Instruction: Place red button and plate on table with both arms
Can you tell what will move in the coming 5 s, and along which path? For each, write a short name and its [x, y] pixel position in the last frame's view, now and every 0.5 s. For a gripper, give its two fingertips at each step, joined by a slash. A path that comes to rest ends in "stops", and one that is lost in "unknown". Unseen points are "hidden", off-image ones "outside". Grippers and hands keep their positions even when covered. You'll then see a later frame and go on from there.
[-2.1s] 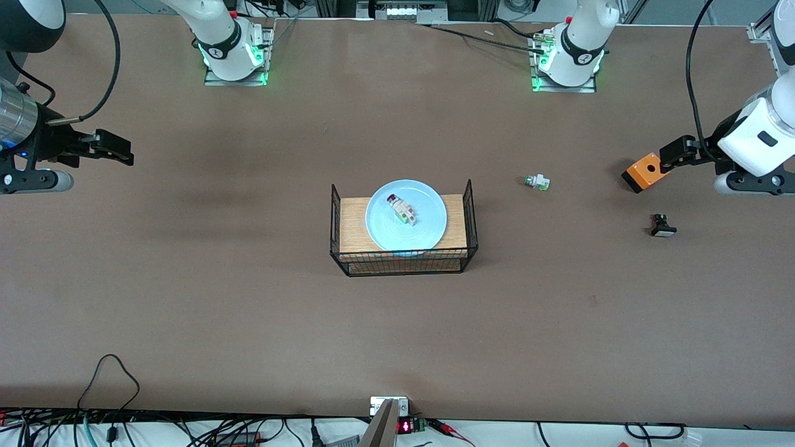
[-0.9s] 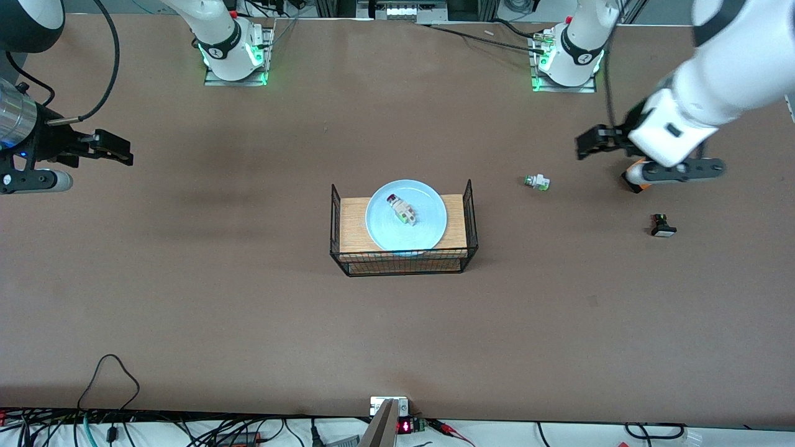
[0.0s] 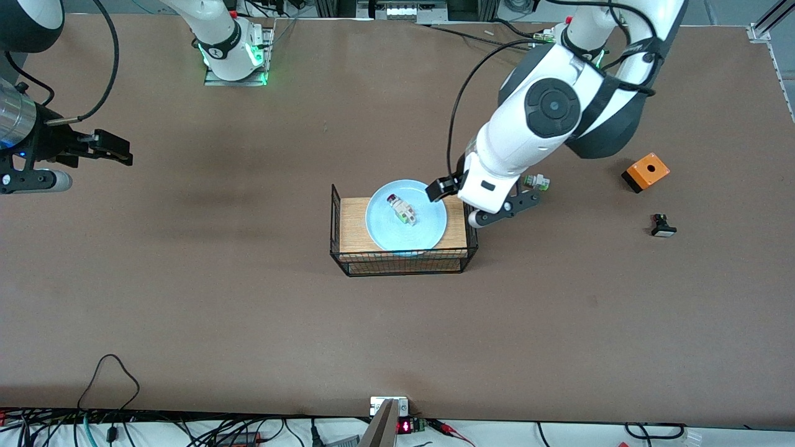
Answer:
red button with white and green body: [401, 209] [401, 209] [401, 209] [401, 208] [403, 203] [452, 174] [569, 206] [621, 238] [617, 255] stops
robot's left gripper: [433, 196]/[470, 182] [399, 208]/[433, 192] [382, 212]/[413, 195] [391, 215]/[409, 205] [399, 208]/[411, 202] [450, 177]/[463, 171] [570, 211]/[584, 211] [617, 242]/[630, 245] [610, 255]/[621, 259] [600, 255]/[627, 264] [619, 241]/[657, 256]
robot's right gripper: [79, 163]/[129, 161] [79, 163]/[129, 161] [79, 163]/[129, 161] [82, 166]/[131, 164] [86, 178]/[135, 177] [92, 178]/[140, 181] [132, 177]/[175, 193] [164, 170]/[201, 192] [224, 149]/[264, 165] [266, 142]/[300, 161] [316, 148]/[348, 164]

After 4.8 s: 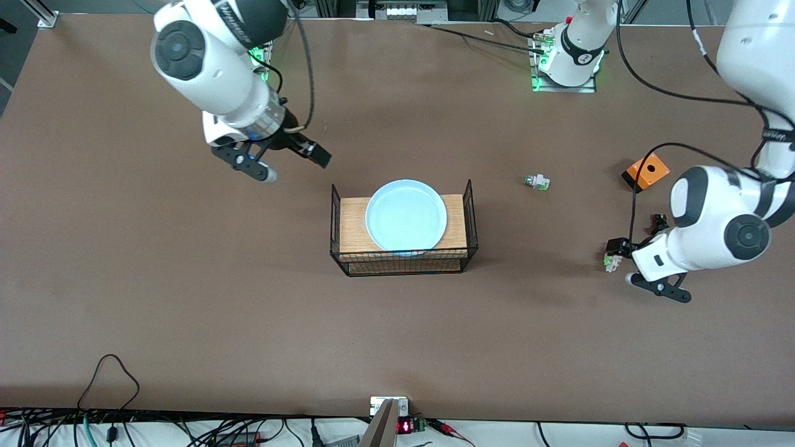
robot's left gripper: [608, 253]/[642, 265] [631, 221]/[672, 237] [652, 192]/[700, 205] [667, 192]/[718, 198] stops
robot's right gripper: [290, 146]/[323, 164] [328, 156]/[360, 171] [343, 173]/[374, 188] [350, 198]/[379, 211] [351, 200]/[379, 212] [360, 195]/[385, 205] [368, 193]/[389, 201] [361, 187]/[381, 196] [360, 188]/[380, 197] [365, 193]/[382, 201] [369, 200]/[383, 207]

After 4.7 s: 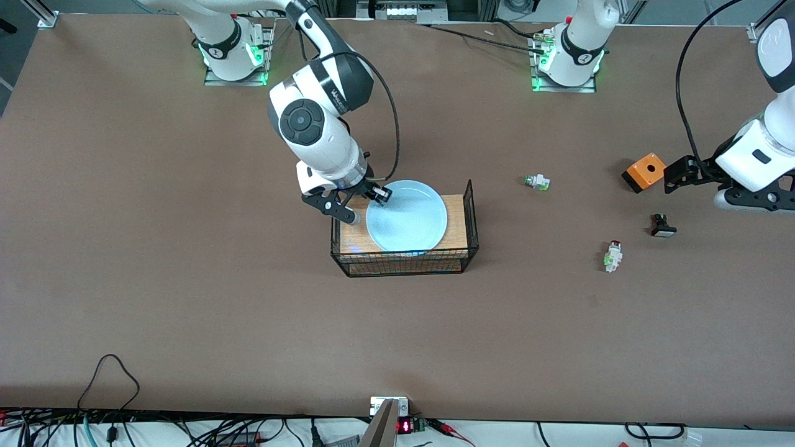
light blue plate: [407, 217] [411, 217] [414, 217] [416, 217] [403, 204] [351, 177] [288, 170] [246, 173] [222, 180] [226, 195] [232, 213]
robot's left gripper: [665, 190]/[714, 194] [664, 190]/[713, 194] [664, 190]/[713, 194] [664, 190]/[713, 194] [664, 190]/[713, 194] [664, 190]/[713, 194] [663, 191]/[712, 195] [653, 190]/[701, 195] [643, 187]/[691, 193] [648, 183]/[697, 190] [650, 181]/[699, 187]
robot's right gripper: [366, 195]/[382, 202] [372, 201]/[383, 207] [379, 201]/[379, 201] [384, 197]/[384, 197] [377, 184]/[378, 184] [322, 156]/[323, 156] [242, 154]/[243, 154] [184, 174]/[185, 174] [175, 173]/[176, 173] [186, 192]/[186, 192] [193, 212]/[193, 212]

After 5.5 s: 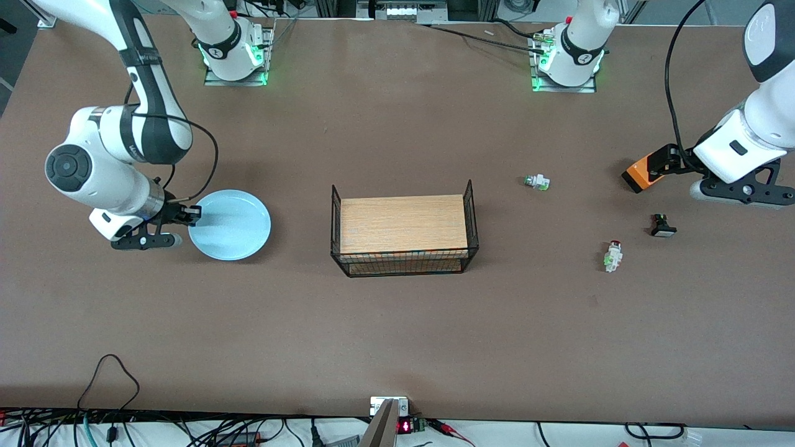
light blue plate: [230, 225] [232, 239] [239, 248] [244, 253] stops
robot's left gripper: [649, 178]/[699, 184] [652, 177]/[702, 183] [652, 176]/[702, 181] [663, 171]/[713, 175] [684, 158]/[734, 160] stops
robot's right gripper: [190, 223]/[191, 223] [194, 238]/[194, 238] [204, 249]/[205, 249] [209, 255]/[210, 255] [202, 258]/[222, 256] [197, 266]/[232, 260] [153, 236]/[196, 229] [125, 215]/[172, 208] [101, 201]/[152, 195] [81, 170]/[135, 167] [72, 150]/[124, 149]

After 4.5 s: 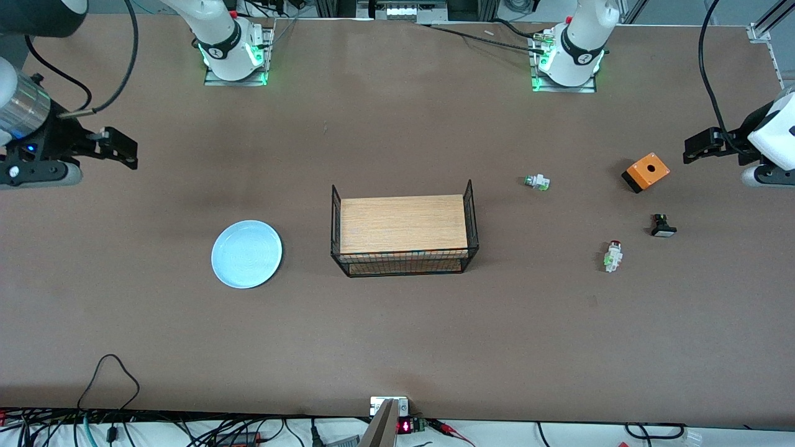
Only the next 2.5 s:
robot's right gripper: [79, 167]/[132, 164] [70, 149]/[123, 148] [65, 143]/[117, 143] [71, 151]/[122, 151] [72, 153]/[122, 153] [60, 153]/[113, 154]

